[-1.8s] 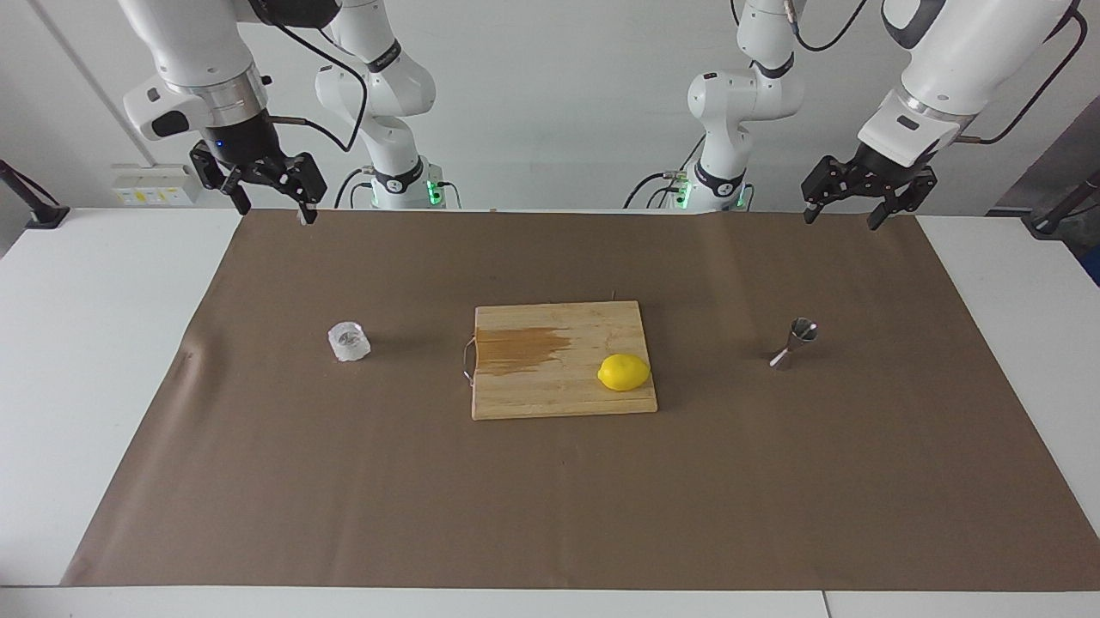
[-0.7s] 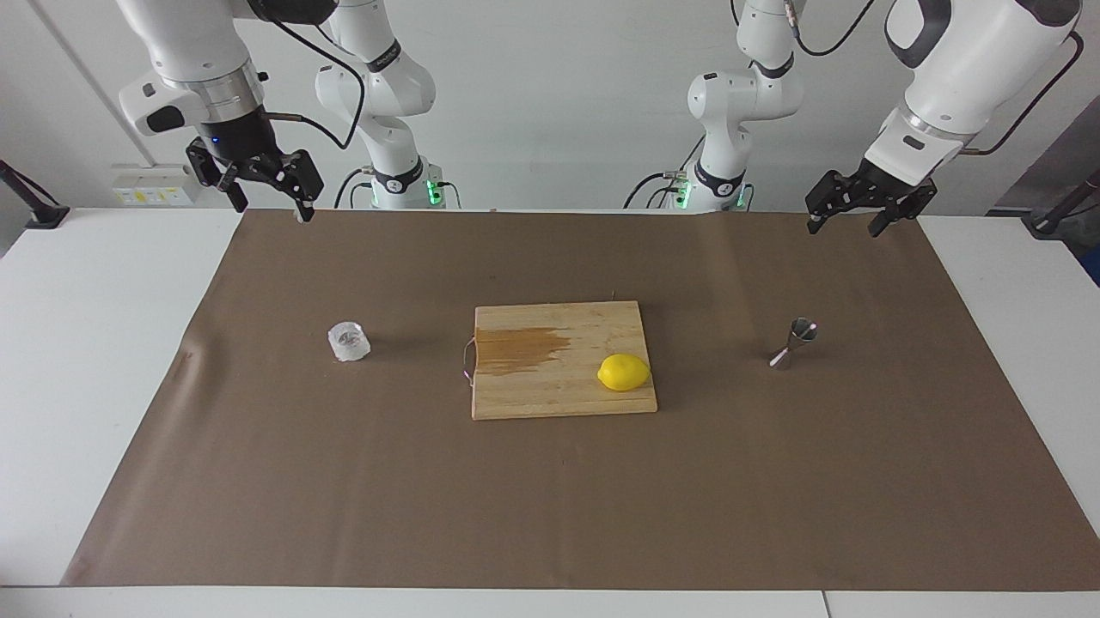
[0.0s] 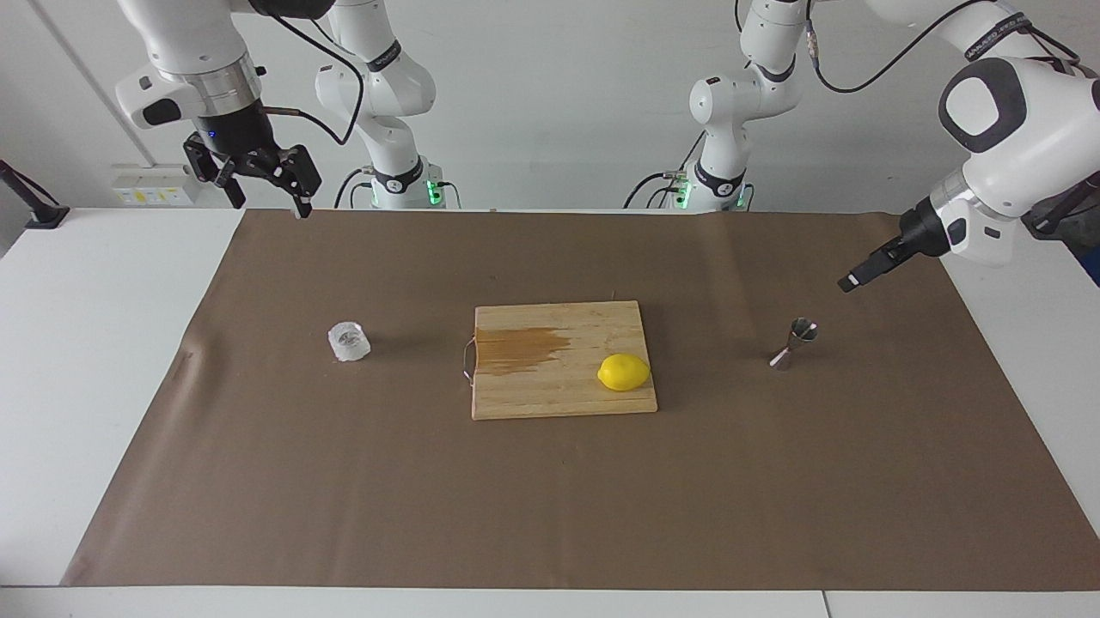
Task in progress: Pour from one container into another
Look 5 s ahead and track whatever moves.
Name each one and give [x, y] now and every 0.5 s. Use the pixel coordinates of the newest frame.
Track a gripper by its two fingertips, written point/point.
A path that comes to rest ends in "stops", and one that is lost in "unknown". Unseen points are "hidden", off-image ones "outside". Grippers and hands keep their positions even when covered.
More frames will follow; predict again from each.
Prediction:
robot's left gripper: [849, 293]/[870, 269] [858, 306]/[840, 273] [857, 319]/[820, 284] [835, 333]/[796, 300] [830, 342]/[789, 311] [830, 345]/[789, 314] [830, 345]/[789, 314] [826, 346]/[785, 314] [826, 346]/[786, 315] [825, 346]/[787, 317] [814, 344]/[792, 327]
robot's right gripper: [239, 203]/[301, 212] [234, 201]/[296, 211] [243, 223]/[304, 230] [248, 240]/[308, 247] [252, 235]/[314, 239] stops

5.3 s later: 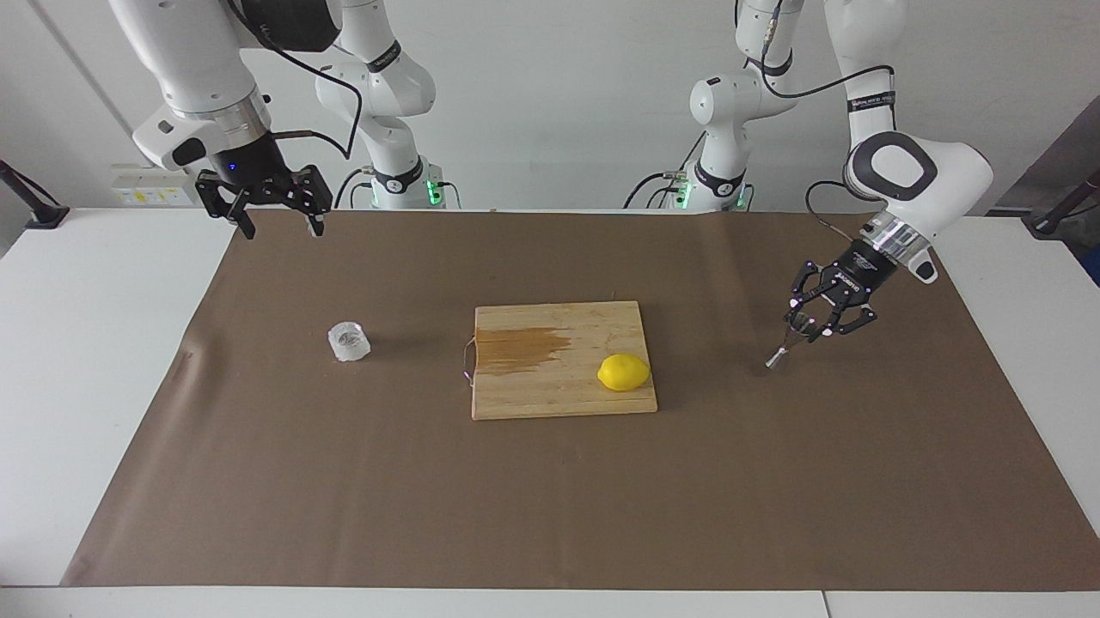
metal jigger: [789, 343] [742, 330] [649, 325] [571, 334] [538, 335] stops
robot's left gripper: [814, 341]/[792, 323] [788, 328]/[767, 306] [657, 318]/[639, 296] [566, 334]/[549, 314] [552, 339]/[536, 320] [541, 334]/[526, 315] [540, 337]/[524, 316] [550, 332]/[524, 297] [623, 312]/[604, 275] [719, 310]/[726, 282] [788, 311]/[819, 294]
robot's right gripper: [254, 234]/[318, 231] [252, 235]/[316, 231] [256, 237]/[319, 234] [258, 236]/[320, 232] [262, 235]/[324, 230] [264, 242]/[325, 227] [272, 261]/[325, 233] [301, 295]/[332, 256] [317, 333]/[332, 293] [327, 352]/[337, 314] [337, 360]/[347, 323]

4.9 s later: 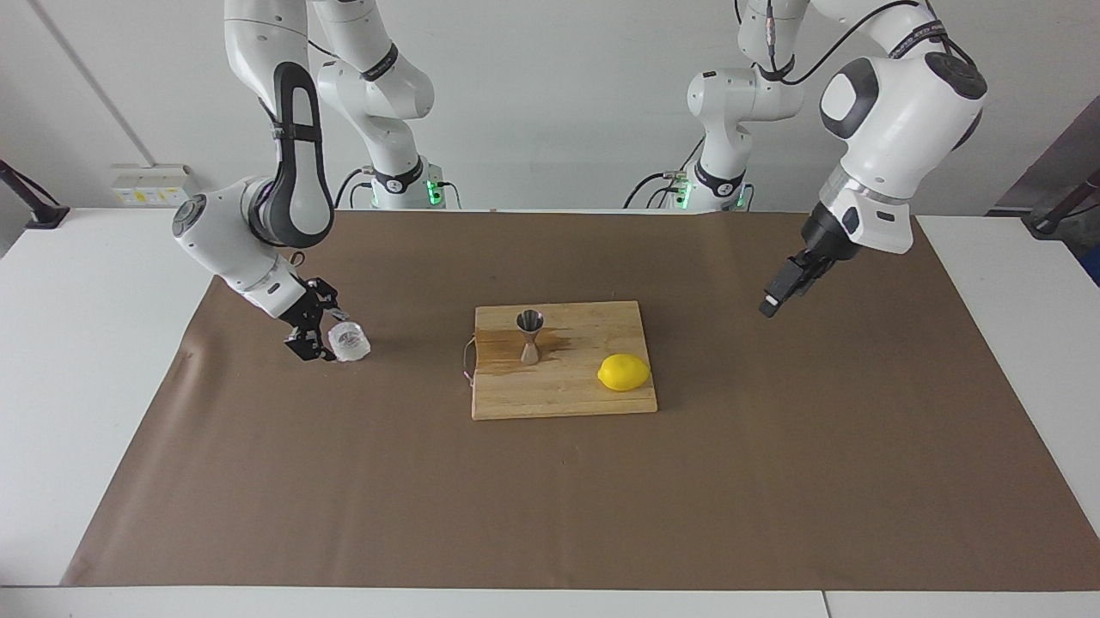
small clear glass: [349, 342] [349, 340] [356, 340] [383, 340] [398, 336] [433, 324] [467, 310] [486, 308] [492, 312] [500, 314] [502, 314]
robot's left gripper: [762, 312]/[789, 292] [822, 301]/[869, 290] [822, 247]/[882, 245] [825, 232]/[886, 231] [822, 231]/[882, 230] [818, 219]/[877, 220] [819, 220]/[877, 221] [819, 220]/[877, 221] [819, 220]/[877, 221] [818, 220]/[877, 221] [828, 228]/[888, 228]
robot's right gripper: [331, 358]/[341, 320] [345, 364]/[355, 330] [353, 360]/[360, 341] [383, 360]/[390, 341] [399, 355]/[407, 335] [434, 337]/[442, 316] [456, 328]/[460, 308] [473, 328]/[474, 309] [484, 333]/[485, 313] stops

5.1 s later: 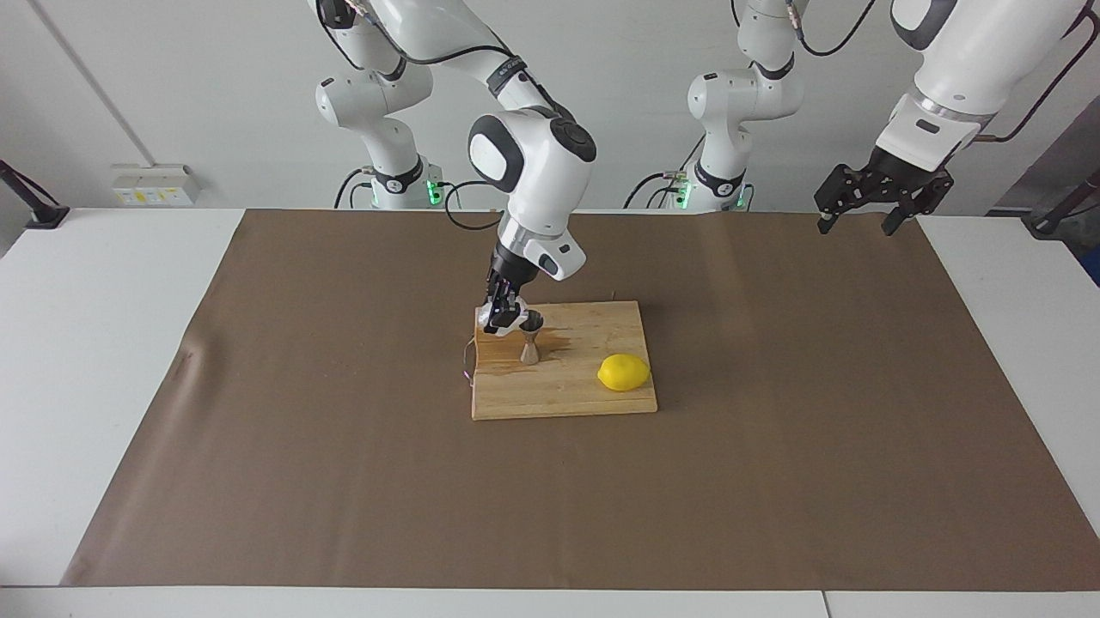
small clear glass: [502, 314] [504, 312] [505, 312] [505, 312] [505, 311] [502, 310] [498, 308] [494, 307] [483, 315] [436, 336] [390, 347]
robot's right gripper: [490, 331]/[488, 312] [491, 327]/[490, 309] [489, 328]/[488, 310] [494, 326]/[492, 309] [493, 326]/[490, 309] [490, 322]/[488, 305] [487, 321]/[487, 304] [480, 320]/[482, 302] [461, 334]/[464, 314] [419, 353]/[423, 332] [384, 366]/[388, 345]

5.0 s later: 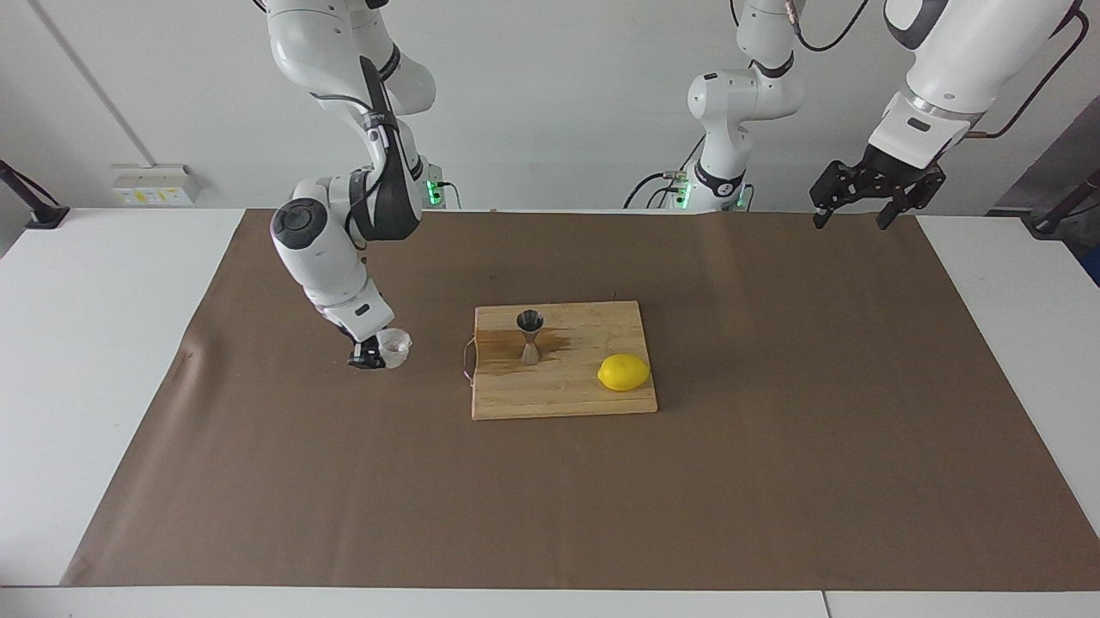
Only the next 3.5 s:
small clear glass: [390, 347] [371, 345] [351, 338] stops
robot's right gripper: [384, 366]/[388, 345] [356, 360]/[359, 340] [344, 358]/[347, 333] [331, 341]/[344, 301] [296, 298]/[333, 260] [280, 275]/[334, 248] [270, 256]/[332, 249] [262, 235]/[325, 235]

